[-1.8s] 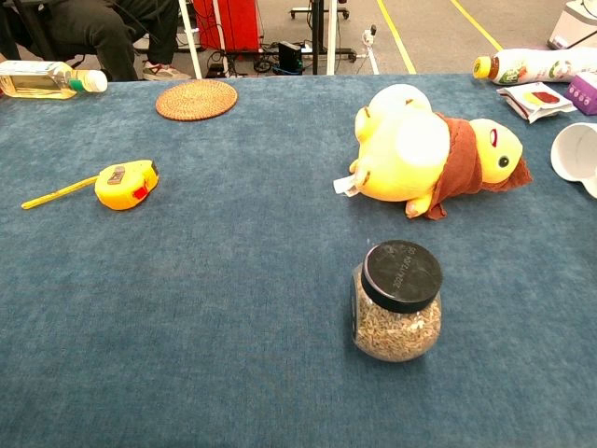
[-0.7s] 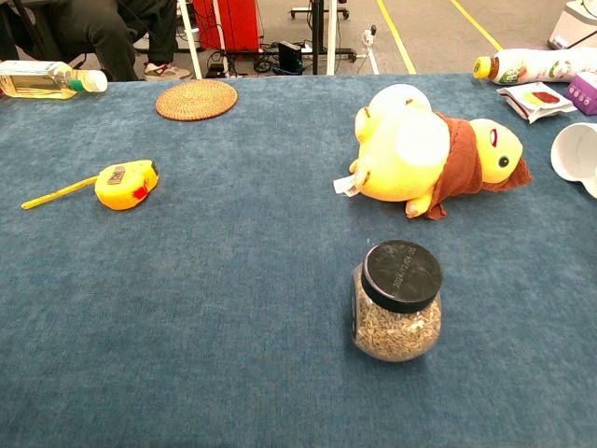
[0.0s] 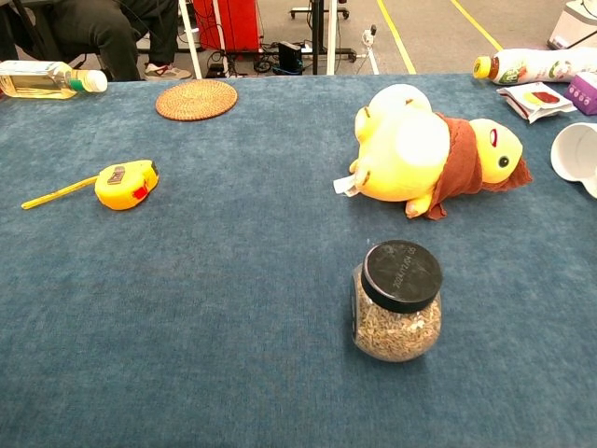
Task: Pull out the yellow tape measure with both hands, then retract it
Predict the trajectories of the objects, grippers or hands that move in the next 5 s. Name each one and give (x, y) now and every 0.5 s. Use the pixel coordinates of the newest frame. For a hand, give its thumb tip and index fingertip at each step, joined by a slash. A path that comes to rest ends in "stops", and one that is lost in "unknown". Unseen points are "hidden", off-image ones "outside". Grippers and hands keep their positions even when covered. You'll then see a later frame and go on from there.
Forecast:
yellow tape measure: (126, 184) (126, 184) (126, 184) (126, 184) (125, 186) (124, 189) (125, 194) (133, 189) (113, 180) (54, 174) (22, 172)
left hand: outside (34, 178)/(61, 130) (73, 195)/(98, 146) (100, 208)/(123, 160) (107, 214)/(125, 168) (110, 217)/(122, 172) (113, 222)/(126, 175) (123, 216)/(136, 170) (103, 206)/(118, 159) (38, 198)/(59, 152) (0, 190)/(29, 152)

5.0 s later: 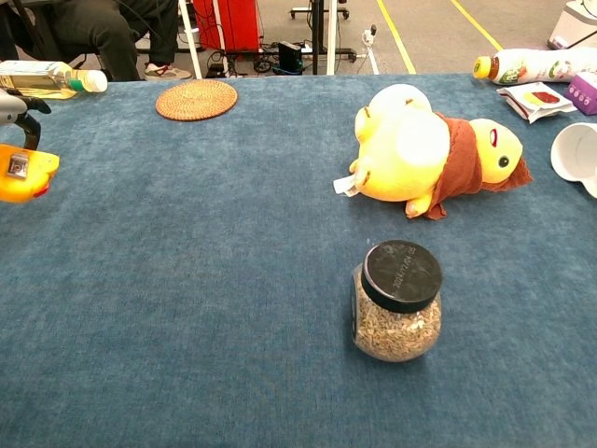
yellow tape measure: (22, 172) (35, 170) (65, 168) (91, 166) (112, 168) (128, 174) (128, 174) (128, 174) (128, 174) (128, 174) (120, 187)
left hand: (0, 190)/(29, 152) (0, 189)/(42, 152) (33, 178)/(72, 143) (66, 169)/(103, 131) (86, 157)/(129, 107) (99, 148)/(139, 102) (109, 143)/(131, 121) (114, 156)/(131, 142) (116, 146)/(134, 143) (120, 150)/(138, 150) (99, 166)/(118, 166)

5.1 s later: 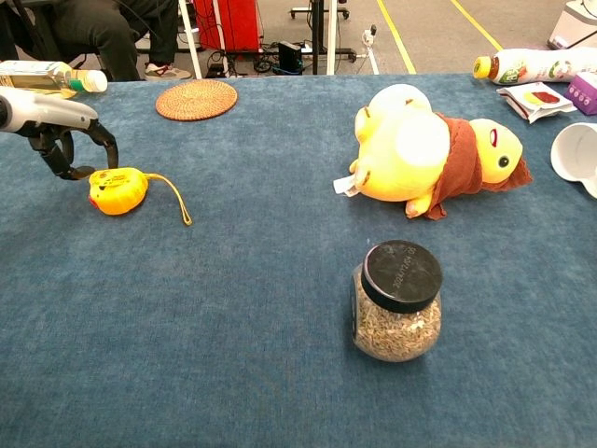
yellow tape measure: (118, 190) (107, 202) (107, 202) (112, 201) (133, 199) (145, 198) (141, 199) (141, 200) (145, 194) (143, 166) (149, 125)
left hand: (93, 170)/(113, 169) (57, 184)/(87, 168) (60, 191)/(113, 120) (86, 200)/(139, 130) (124, 204)/(176, 131) (143, 211)/(192, 140) (124, 219)/(169, 161) (127, 224)/(162, 179) (139, 214)/(165, 175) (137, 184)/(163, 146) (142, 144)/(169, 106)

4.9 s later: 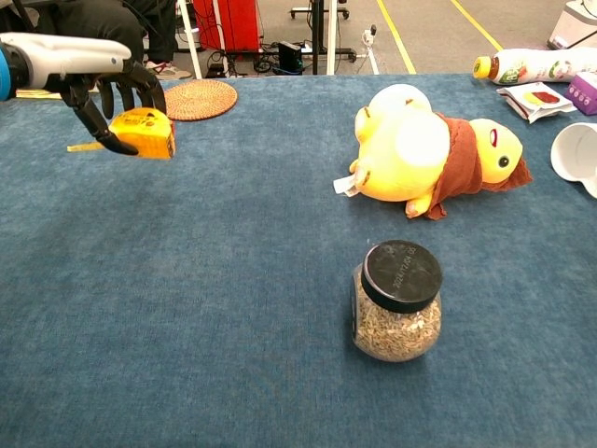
yellow tape measure: (143, 133) (173, 92) (225, 63) (279, 57) (326, 55) (348, 54) (352, 57) (358, 59) (368, 58) (375, 60) (364, 63)
left hand: (136, 152)/(162, 114) (167, 112)/(194, 74) (217, 82)/(243, 41) (273, 76)/(298, 34) (321, 73)/(341, 32) (343, 72)/(362, 31) (348, 74)/(366, 33) (354, 76)/(372, 36) (364, 75)/(380, 35) (371, 77)/(386, 35) (360, 80)/(375, 40)
right hand: outside (549, 109)/(529, 5) (466, 91)/(465, 2) (433, 69)/(466, 11) (411, 62)/(456, 16) (409, 66)/(455, 21) (407, 68)/(449, 7) (404, 71)/(444, 1) (403, 71)/(442, 1) (398, 74)/(437, 4) (396, 72)/(434, 8)

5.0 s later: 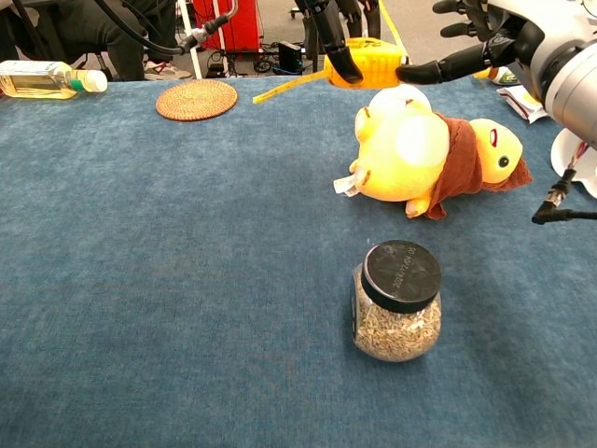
yellow tape measure: (364, 63) (355, 64) (346, 64) (341, 63) (340, 61) (326, 60) (282, 59) (228, 62) (173, 66) (142, 67) (150, 63)
left hand: (360, 80)/(375, 40) (351, 80)/(367, 41) (342, 79)/(357, 41) (337, 78)/(352, 39) (336, 77)/(351, 38) (323, 77)/(340, 36) (278, 76)/(296, 36) (224, 79)/(245, 40) (169, 83)/(191, 45) (137, 84)/(159, 47) (146, 80)/(169, 42)
right hand: (396, 72)/(434, 8) (399, 70)/(432, 14) (411, 62)/(423, 24) (424, 52)/(416, 35) (428, 49)/(422, 40) (435, 47)/(432, 39) (457, 44)/(454, 36) (482, 41)/(479, 33) (510, 38)/(506, 29) (528, 35)/(524, 27) (521, 32)/(517, 24)

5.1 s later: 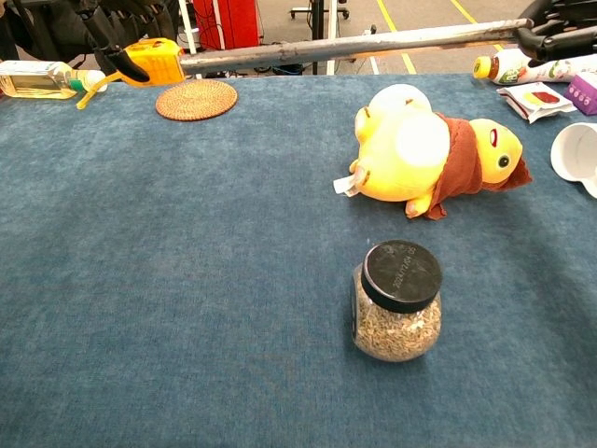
yellow tape measure: (152, 63) (221, 52) (276, 50) (271, 54) (221, 91) (167, 141) (150, 187) (152, 203) stops
left hand: (147, 79)/(171, 41) (217, 69)/(238, 30) (274, 68)/(292, 27) (267, 73)/(284, 32) (215, 109)/(234, 69) (161, 160)/(181, 121) (126, 175)/(153, 118) outside outside outside outside
right hand: (520, 32)/(516, 23) (463, 28)/(459, 19) (424, 32)/(417, 23) (413, 68)/(423, 16) (425, 79)/(437, 16) (441, 80)/(451, 16) (452, 78)/(462, 9) (493, 94)/(487, 24) outside outside outside

